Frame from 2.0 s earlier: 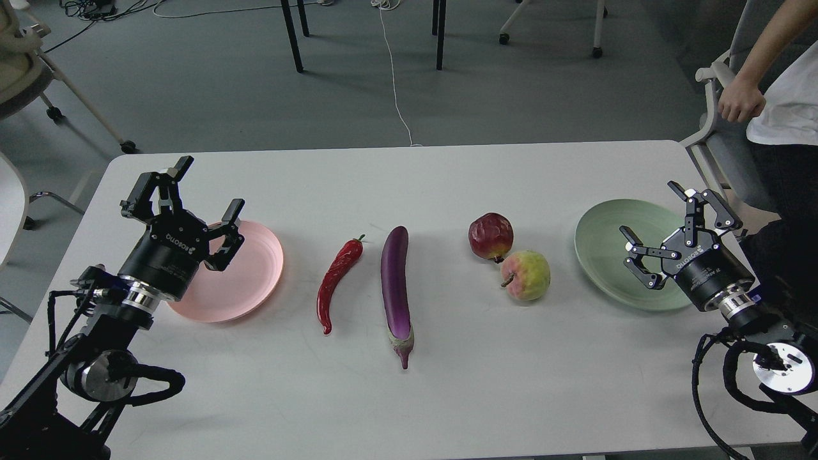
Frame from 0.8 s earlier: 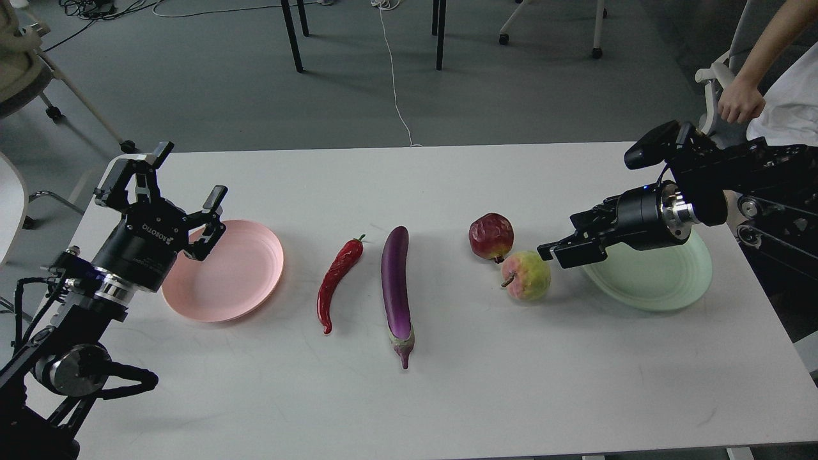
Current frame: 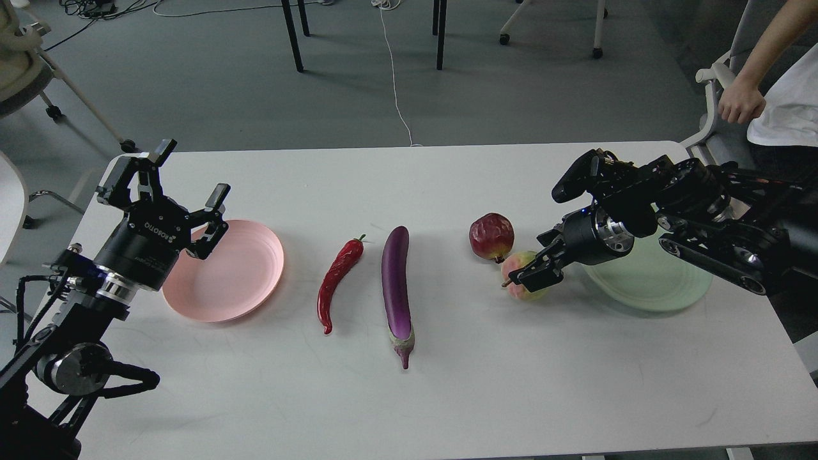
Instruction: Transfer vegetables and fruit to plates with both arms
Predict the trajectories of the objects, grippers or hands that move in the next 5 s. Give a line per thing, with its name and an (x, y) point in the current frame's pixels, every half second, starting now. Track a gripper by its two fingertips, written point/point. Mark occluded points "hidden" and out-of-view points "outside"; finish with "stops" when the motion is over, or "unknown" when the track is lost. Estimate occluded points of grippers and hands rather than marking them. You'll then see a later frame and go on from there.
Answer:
green-pink peach: (525, 275) (524, 271) (530, 258) (645, 239) (664, 247) (650, 261) (648, 269) stops
robot's right gripper: (513, 280)/(539, 246) (521, 289)/(537, 269) (532, 278)/(545, 260) (648, 261)/(666, 245) (641, 277)/(671, 252) (642, 273)/(678, 245) (543, 229)/(574, 196) (486, 244)/(515, 212) (469, 244)/(498, 212) (467, 247)/(496, 216) (473, 246)/(488, 228)

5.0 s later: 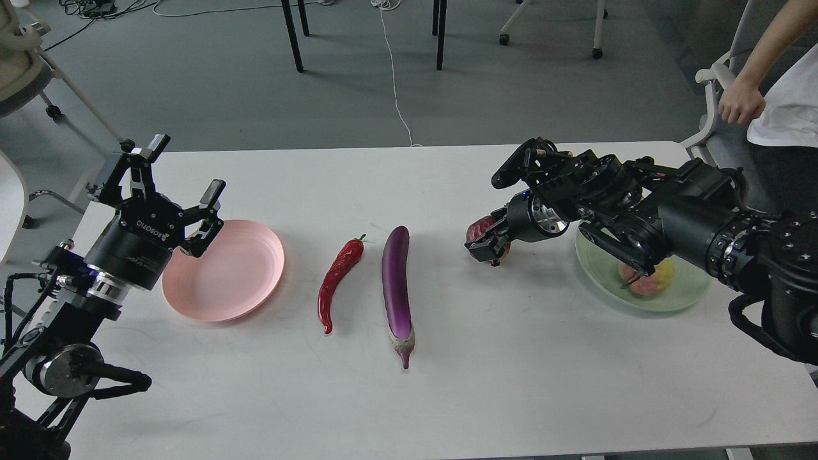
dark red pomegranate: (488, 238) (518, 194) (663, 194) (668, 206) (657, 218) stops
robot's left gripper: (170, 139)/(224, 181) (167, 138)/(221, 181) (172, 140)/(226, 182) (173, 140)/(227, 182) (173, 140)/(227, 182) (189, 137)/(236, 181) (316, 162)/(308, 183) (393, 237)/(356, 211) (367, 257)/(329, 233) (360, 273)/(326, 244) (366, 278)/(338, 255)
robot's right gripper: (473, 245)/(488, 229) (526, 191)/(541, 175) (651, 202)/(672, 185) (646, 213)/(683, 184) (638, 210)/(676, 181) (599, 91)/(614, 124) (689, 80)/(650, 135) (729, 103)/(689, 157) stops

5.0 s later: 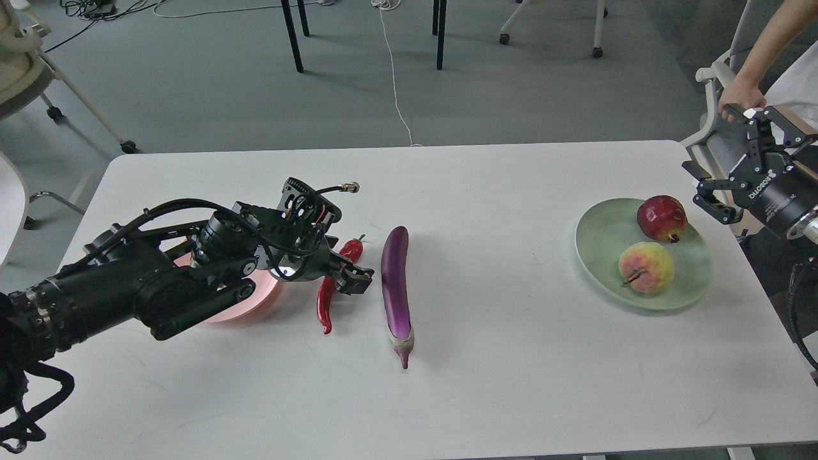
red chili pepper: (336, 280) (338, 277) (323, 254) (229, 223) (203, 265) (202, 268) (210, 269) stops
robot's left gripper: (366, 279)/(338, 255) (349, 271)/(343, 266) (357, 221)/(353, 218) (209, 223)/(203, 220) (214, 256)/(203, 251) (220, 259)/(204, 253) (224, 255)/(182, 243) (313, 202)/(271, 187) (425, 251)/(382, 233) (406, 258)/(363, 243) (408, 276)/(365, 262)
robot's right gripper: (729, 106)/(689, 159) (728, 109)/(688, 162) (726, 111)/(686, 163) (719, 117)/(681, 169) (719, 122)/(681, 174) (718, 128)/(681, 180) (717, 130)/(680, 181) (717, 131)/(680, 183) (717, 139)/(682, 190) (716, 145)/(681, 196) (716, 150)/(681, 200)

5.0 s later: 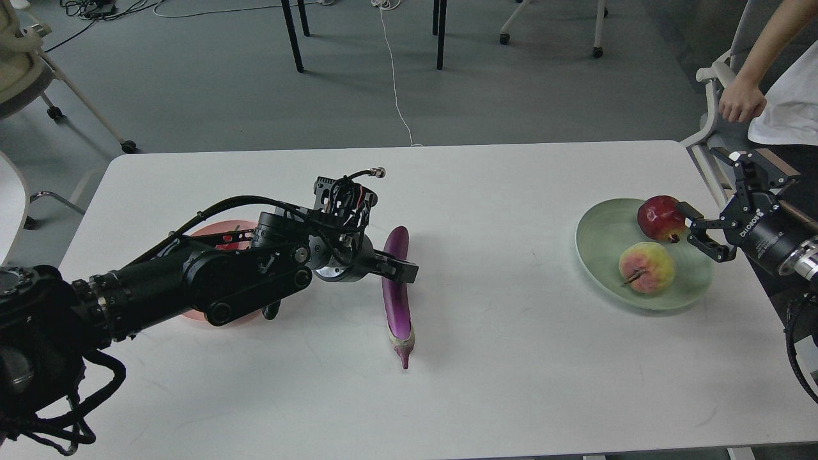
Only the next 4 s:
long purple eggplant: (397, 295) (397, 295) (397, 295) (391, 272) (383, 240) (295, 245) (236, 273) (220, 282) (224, 284)
robot's left gripper: (409, 275)/(366, 261) (411, 278)/(367, 265) (419, 282)/(376, 268) (400, 278)/(394, 276) (395, 224)/(390, 223) (289, 209)/(284, 208) (248, 255)/(231, 251) (266, 244)/(218, 235) (351, 168)/(322, 191)
robot's right gripper: (715, 150)/(681, 200) (709, 161)/(678, 211) (709, 159)/(678, 209) (710, 157)/(679, 208) (710, 158)/(679, 208) (707, 160)/(675, 210) (709, 162)/(678, 211) (707, 163)/(676, 212) (696, 152)/(662, 201)

